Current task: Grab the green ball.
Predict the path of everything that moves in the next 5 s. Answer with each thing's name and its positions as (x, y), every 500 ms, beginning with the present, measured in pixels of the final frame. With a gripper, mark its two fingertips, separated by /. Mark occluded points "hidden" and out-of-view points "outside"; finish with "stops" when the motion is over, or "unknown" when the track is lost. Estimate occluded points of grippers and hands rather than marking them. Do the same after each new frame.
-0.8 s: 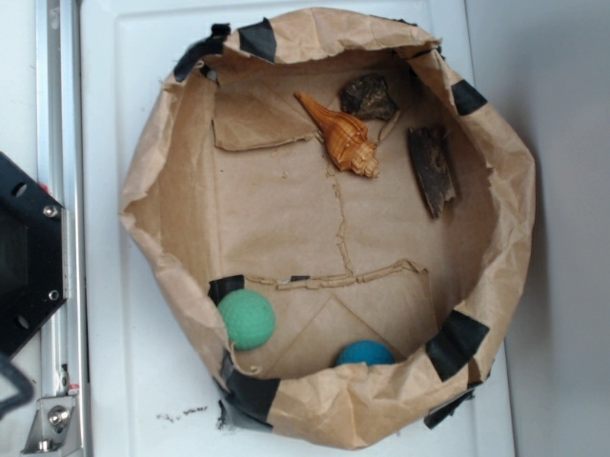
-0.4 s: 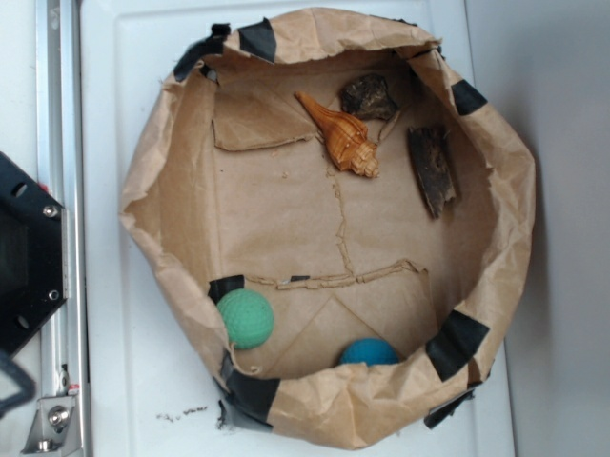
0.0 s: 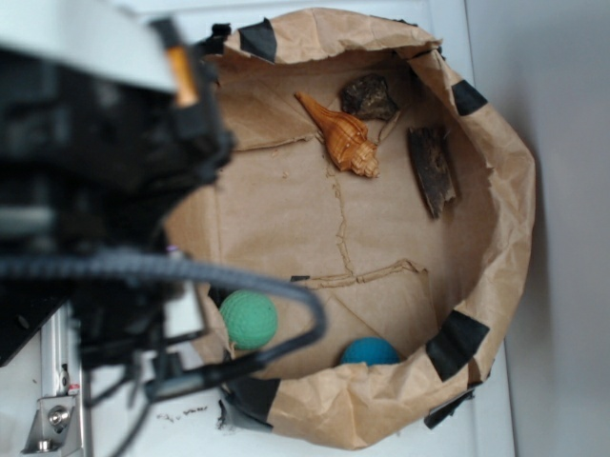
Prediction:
robot's right gripper: (124, 176)/(145, 338) (200, 218)/(238, 349) (238, 237)/(259, 348) (266, 263)/(280, 369) (241, 272)/(253, 371) (241, 245)/(257, 338) (281, 208)/(306, 302) (262, 268)/(276, 359) (238, 296)/(249, 391) (246, 295)/(255, 391) (247, 296)/(256, 391)

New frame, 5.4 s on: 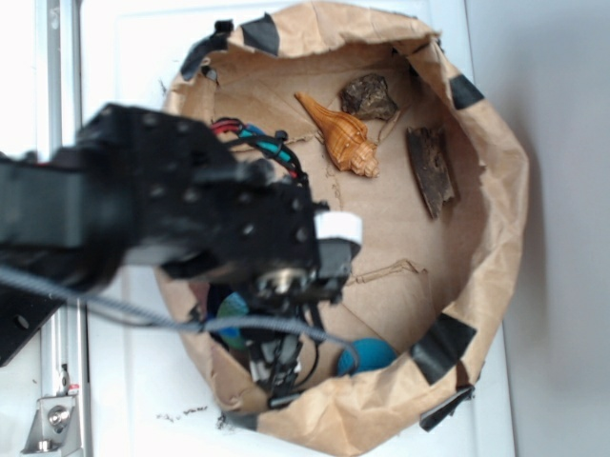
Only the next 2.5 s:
green ball: (247, 319) (247, 318) (248, 316) (247, 313) (246, 302) (252, 226)
robot's right gripper: (247, 293)/(258, 381) (253, 296)/(262, 377) (255, 308)/(262, 362) (256, 314)/(261, 355) (255, 302)/(261, 338) (273, 226)/(286, 267)

